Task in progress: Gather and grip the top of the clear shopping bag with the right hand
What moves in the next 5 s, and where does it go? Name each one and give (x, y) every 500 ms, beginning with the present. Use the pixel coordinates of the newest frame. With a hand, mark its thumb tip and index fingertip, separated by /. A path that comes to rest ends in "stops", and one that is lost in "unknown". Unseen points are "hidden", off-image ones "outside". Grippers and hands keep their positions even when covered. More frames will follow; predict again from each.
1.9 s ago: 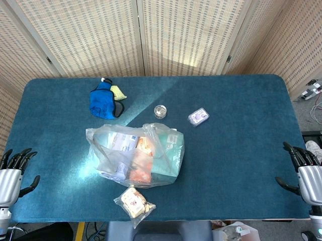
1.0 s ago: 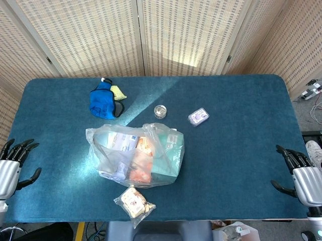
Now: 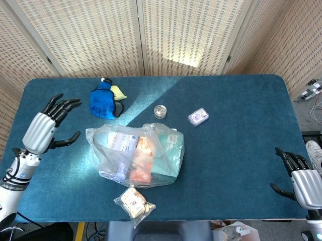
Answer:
left robot hand: (80, 132)/(81, 103) (94, 140)/(101, 117) (101, 141)/(107, 126) (101, 139)/(100, 130) (101, 138)/(98, 131) (103, 138)/(110, 117) (110, 138)/(117, 123) (109, 136)/(112, 125) (107, 135)/(109, 124) stops
right robot hand: (271, 184)/(276, 148) (271, 184)/(276, 148) (268, 185)/(271, 149) (256, 183)/(255, 147) (246, 181)/(242, 146) (244, 182)/(240, 146) (245, 182)/(241, 146) (231, 185)/(223, 147) (204, 185)/(190, 145) (187, 180)/(177, 139) (171, 180)/(157, 139)

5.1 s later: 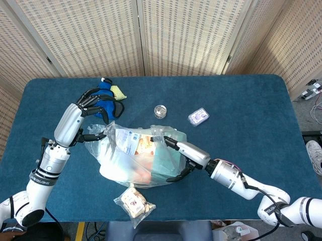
left robot hand: (106, 135)/(107, 124) (105, 135)/(107, 124) (104, 134)/(106, 122) (103, 132)/(104, 121) (103, 132)/(104, 121) (101, 132)/(102, 121) (98, 132)/(99, 120) (101, 133)/(102, 122) (108, 136)/(109, 126) (126, 144)/(131, 132) (143, 147)/(150, 135)
right robot hand: (167, 180)/(151, 140) (157, 175)/(143, 141) (154, 178)/(137, 150) (156, 182)/(136, 155) (153, 183)/(131, 150) (156, 178)/(134, 150) (164, 167)/(147, 153) (148, 185)/(123, 148) (145, 187)/(120, 147) (145, 187)/(122, 148) (145, 187)/(123, 149)

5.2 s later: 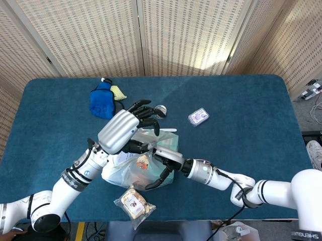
clear plastic shopping bag: (140, 158) (141, 159) (142, 160) (141, 159) (140, 159) (140, 158) (140, 157) (141, 156) (147, 155) (155, 154) (136, 153)
left robot hand: (149, 148)/(157, 135) (157, 149)/(177, 118) (159, 147)/(180, 110) (152, 145)/(170, 106) (143, 144)/(156, 106) (123, 135)/(129, 95) (91, 132)/(92, 93) (68, 139)/(67, 102) (55, 146)/(50, 111) (43, 153)/(35, 119) (40, 161)/(31, 129)
right robot hand: (145, 188)/(124, 150) (144, 187)/(123, 153) (143, 187)/(121, 162) (142, 181)/(130, 166) (141, 175)/(138, 165) (144, 164)/(144, 161) (148, 149)/(150, 155) (150, 132)/(154, 150) (147, 123)/(153, 147) (142, 115)/(151, 145) (130, 109)/(140, 143)

